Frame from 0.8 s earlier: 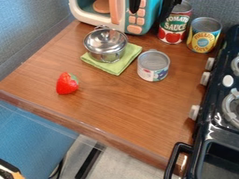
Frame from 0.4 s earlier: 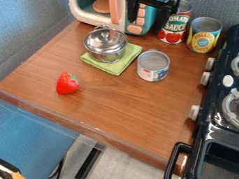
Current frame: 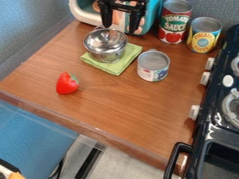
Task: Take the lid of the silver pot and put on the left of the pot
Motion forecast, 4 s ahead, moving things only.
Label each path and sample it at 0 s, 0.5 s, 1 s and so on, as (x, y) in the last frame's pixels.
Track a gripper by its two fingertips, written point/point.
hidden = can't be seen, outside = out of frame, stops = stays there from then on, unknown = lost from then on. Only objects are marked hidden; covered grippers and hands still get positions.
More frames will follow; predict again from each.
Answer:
silver pot lid: (105, 40) (105, 40) (105, 40) (106, 41) (106, 41) (104, 37) (86, 17) (68, 28) (65, 42)
black robot gripper: (107, 27)/(132, 33) (96, 31)/(120, 36) (94, 34)/(117, 37) (100, 39)/(111, 40) (102, 41)/(109, 42) (99, 37)/(108, 37) (81, 16)/(89, 15) (63, 27)/(71, 26) (62, 39)/(69, 40)

